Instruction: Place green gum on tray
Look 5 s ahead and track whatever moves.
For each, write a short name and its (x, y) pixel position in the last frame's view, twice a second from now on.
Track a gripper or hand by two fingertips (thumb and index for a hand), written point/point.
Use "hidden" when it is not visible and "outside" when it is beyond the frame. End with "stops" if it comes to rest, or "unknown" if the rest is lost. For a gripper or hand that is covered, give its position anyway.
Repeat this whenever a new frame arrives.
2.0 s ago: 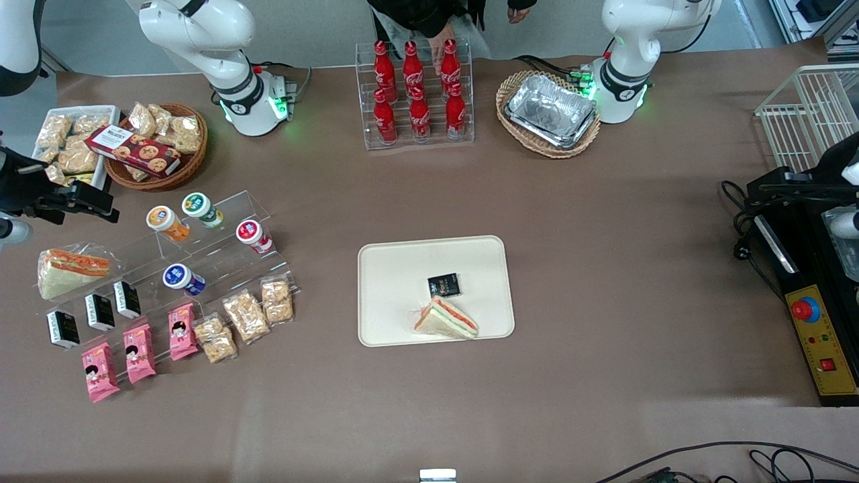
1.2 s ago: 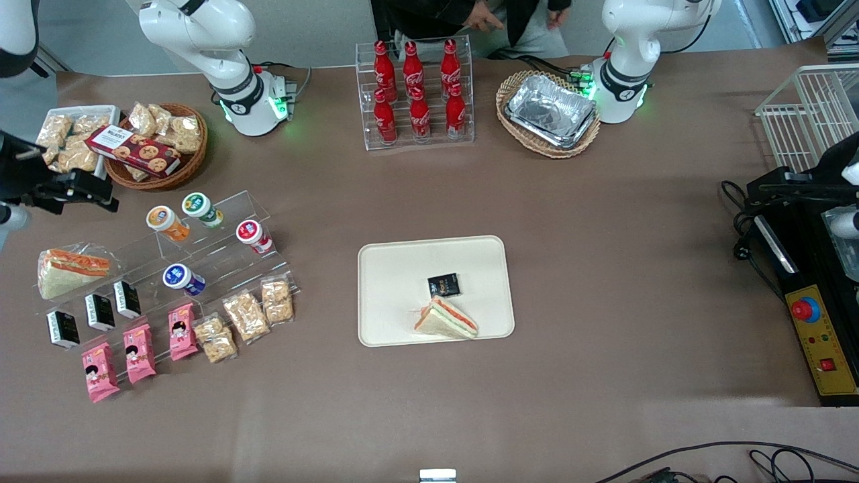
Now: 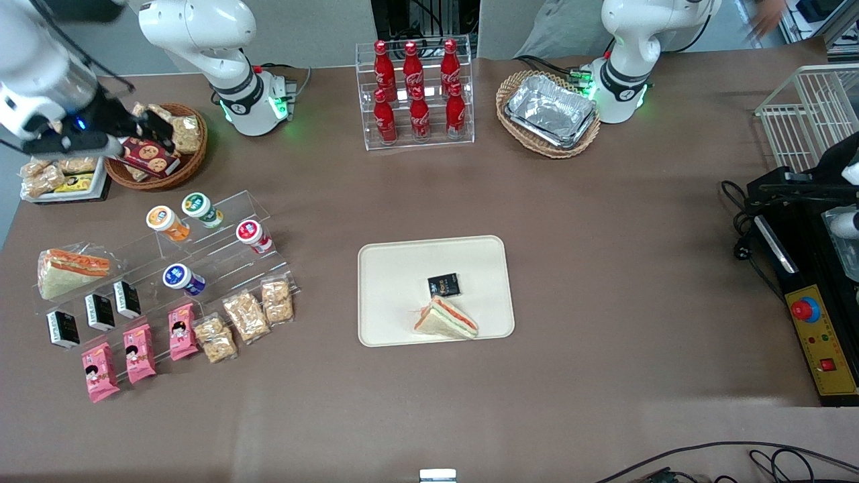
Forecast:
green gum bottle: (203, 209) (203, 209) (203, 209) (203, 209) (203, 209) (192, 204) (144, 180) (154, 159) (252, 130) (327, 151) (371, 185)
human hand on the right: (753, 26)/(757, 38) (700, 61)/(701, 74) (679, 73)/(678, 89) (695, 62)/(697, 74) (726, 40)/(726, 50) outside outside outside outside outside outside
gripper: (127, 153)/(172, 149) (161, 187)/(201, 183) (177, 199)/(214, 196) (180, 205)/(217, 202) (186, 210)/(218, 207) (185, 212)/(209, 209) (129, 179)/(157, 175) (124, 152)/(154, 146) (239, 121)/(269, 120) (311, 142)/(340, 143) (355, 175)/(382, 178)

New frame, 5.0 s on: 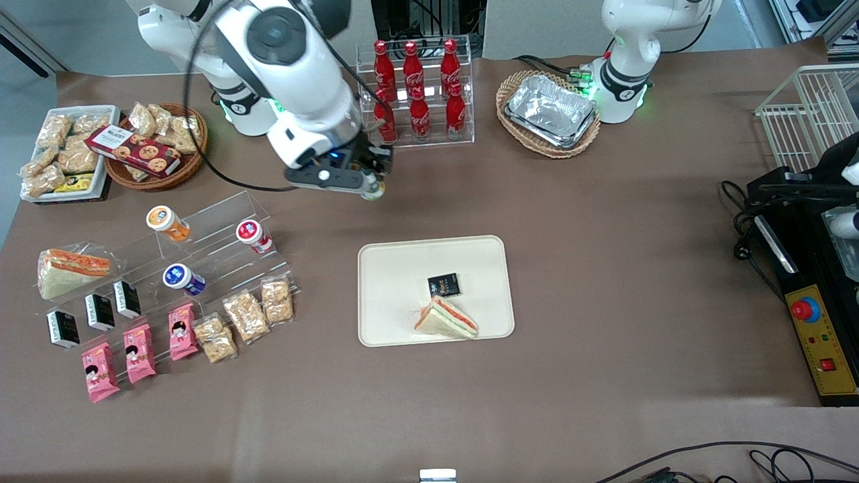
green gum bottle: (370, 184) (395, 208) hidden hidden hidden hidden hidden (393, 256) stops
gripper: (354, 174)/(381, 177) (382, 200)/(408, 203) (388, 218)/(413, 221) (389, 233)/(412, 236) (392, 247)/(414, 249) (385, 254)/(406, 257) (384, 255)/(407, 258) (373, 253)/(408, 258) (346, 205)/(389, 211) (271, 195)/(318, 199) (136, 192)/(186, 195)

